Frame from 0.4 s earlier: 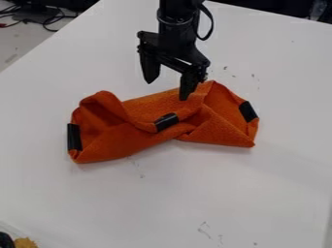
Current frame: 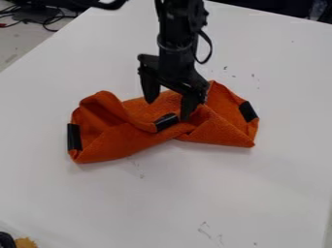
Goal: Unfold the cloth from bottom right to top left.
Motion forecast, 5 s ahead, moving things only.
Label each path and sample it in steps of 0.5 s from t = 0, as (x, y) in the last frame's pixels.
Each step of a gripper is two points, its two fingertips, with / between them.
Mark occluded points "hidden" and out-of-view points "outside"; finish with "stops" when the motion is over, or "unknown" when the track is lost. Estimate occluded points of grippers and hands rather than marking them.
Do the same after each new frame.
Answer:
orange cloth: (161, 122) (161, 122) (161, 122) (161, 122) (161, 123) (161, 122) (161, 121) (159, 114) (155, 107) (152, 103) (151, 101)
black robot gripper: (150, 103)/(184, 121) (151, 108)/(185, 125) (152, 114)/(185, 129) (149, 116)/(181, 128) (151, 127)/(175, 137) (163, 125)/(167, 127) (162, 106)/(167, 108) (147, 84)/(151, 85) (133, 72)/(137, 73) (134, 78)/(139, 78) (130, 69)/(138, 71)

